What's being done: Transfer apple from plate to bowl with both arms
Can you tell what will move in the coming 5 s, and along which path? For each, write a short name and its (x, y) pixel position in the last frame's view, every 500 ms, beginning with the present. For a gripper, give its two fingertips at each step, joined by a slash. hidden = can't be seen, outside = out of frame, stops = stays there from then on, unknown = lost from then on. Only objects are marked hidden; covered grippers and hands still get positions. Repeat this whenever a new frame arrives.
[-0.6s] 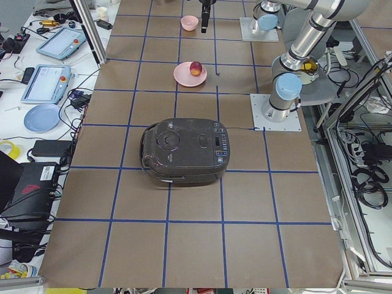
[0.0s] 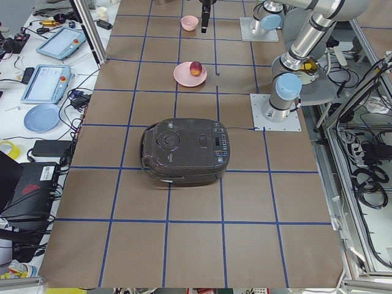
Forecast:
right gripper: (203, 33)/(204, 29) (204, 33)/(204, 29) (204, 33)/(204, 29) (199, 31)/(199, 27) (194, 29)/(194, 25) (189, 28)/(189, 25) (185, 34)/(185, 30) (182, 40)/(182, 36) (191, 57)/(191, 52) (197, 69)/(196, 63) (197, 72)/(197, 66)

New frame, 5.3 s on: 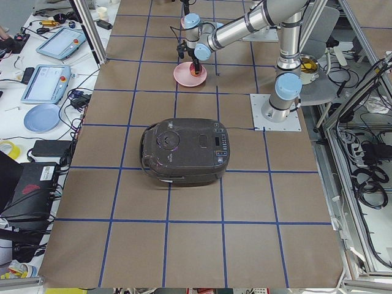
red apple: (196, 69) (191, 60) (185, 52) (186, 47) (189, 42) (193, 37) (194, 37) (195, 37) (193, 41) stops
small pink bowl: (189, 23) hidden hidden hidden hidden (192, 46) stops
right gripper: (197, 73)/(197, 67) (191, 64)/(191, 58) (185, 56)/(185, 50) (187, 50)/(186, 44) (190, 46)/(190, 40) (194, 41)/(193, 36) (196, 40)/(195, 35) (197, 41)/(195, 36) (196, 44)/(194, 38) (194, 41)/(192, 36) (191, 27)/(191, 22)
left gripper: (187, 19)/(187, 15) (188, 20)/(188, 17) (189, 21)/(189, 18) (189, 26)/(189, 23) (190, 33)/(190, 30) (191, 39)/(191, 37) (192, 41)/(192, 39) (192, 41)/(192, 38) (191, 39)/(191, 35) (190, 37)/(190, 33) outside

